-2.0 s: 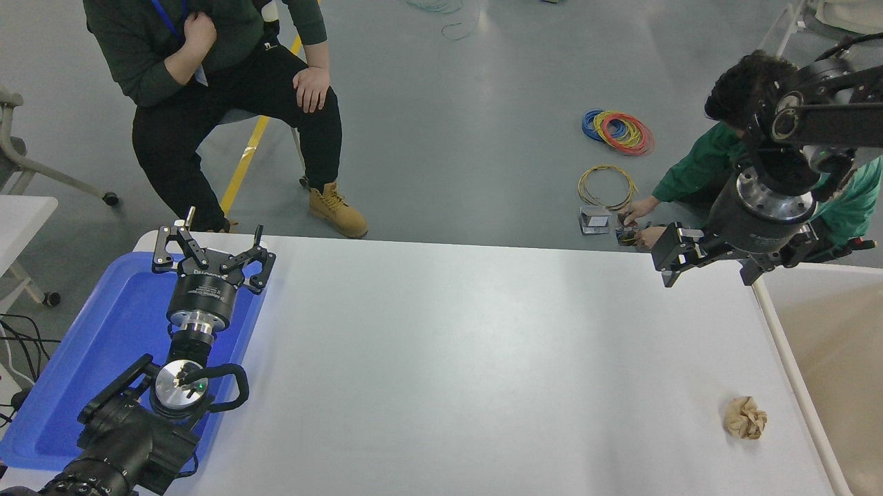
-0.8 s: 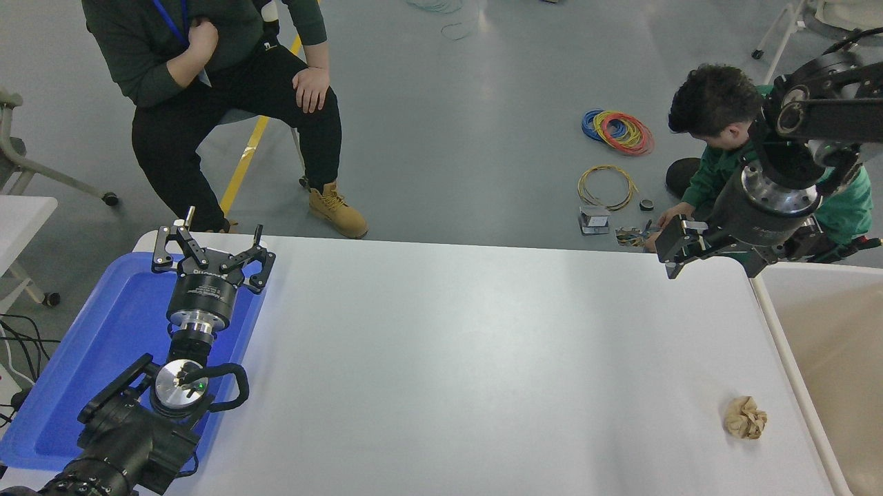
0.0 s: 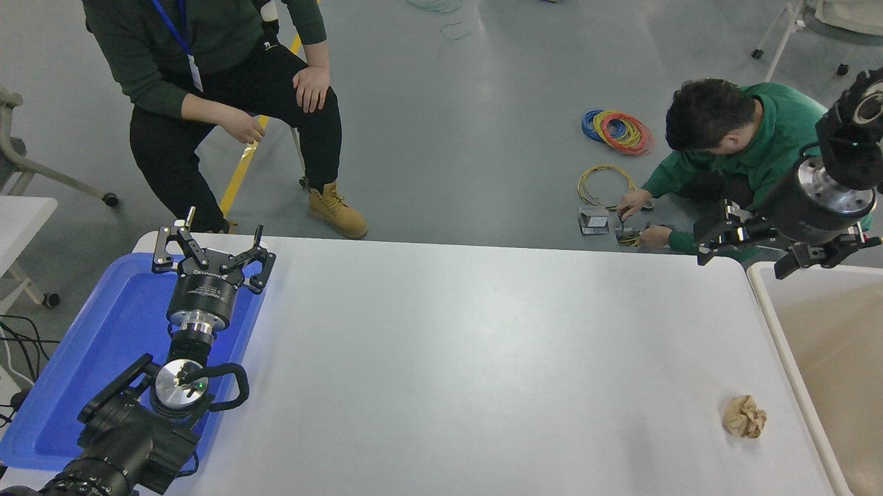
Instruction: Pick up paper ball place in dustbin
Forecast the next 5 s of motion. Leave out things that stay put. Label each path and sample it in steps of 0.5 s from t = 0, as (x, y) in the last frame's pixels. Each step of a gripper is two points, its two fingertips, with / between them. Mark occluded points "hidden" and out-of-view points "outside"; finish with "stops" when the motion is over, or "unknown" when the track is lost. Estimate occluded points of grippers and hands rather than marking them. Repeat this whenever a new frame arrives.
crumpled brown paper ball: (745, 419) (745, 419) (745, 419) (745, 419) (745, 419) (745, 419) (745, 419) (746, 420) (754, 395) (766, 341) (805, 267)
robot's right gripper: (713, 257)/(785, 273) (786, 275)/(863, 300) (803, 277)/(875, 308) (783, 337)/(854, 364) (737, 378)/(802, 401) (724, 396)/(786, 421) (723, 403)/(781, 429) (747, 426)/(747, 426) (753, 401)/(753, 401) (760, 350)/(760, 350) (802, 268)/(802, 268)

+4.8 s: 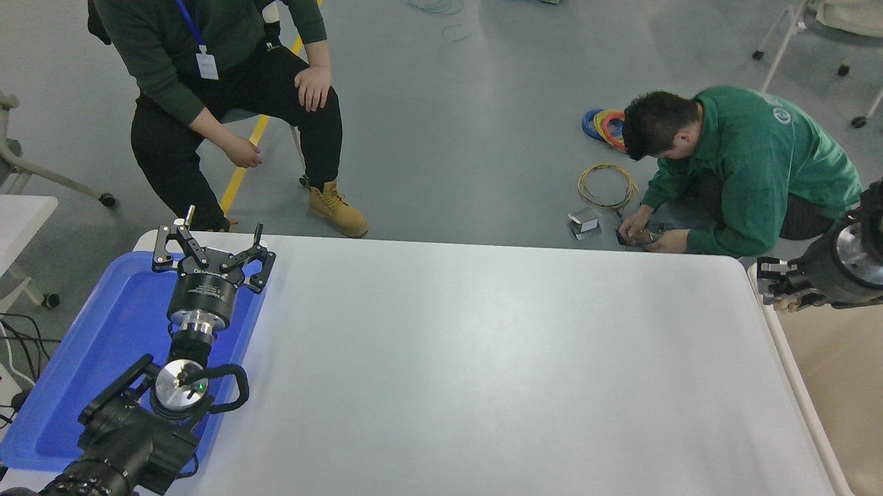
crumpled brown paper ball: (785, 295) (838, 221) (868, 190) hidden hidden hidden hidden hidden hidden hidden hidden
robot's right gripper: (783, 296)/(783, 296) (837, 216)/(837, 216) (863, 191)/(863, 191) outside outside outside outside (867, 338)/outside (861, 306)/outside (816, 206)/(820, 261) (816, 82)/(775, 138)

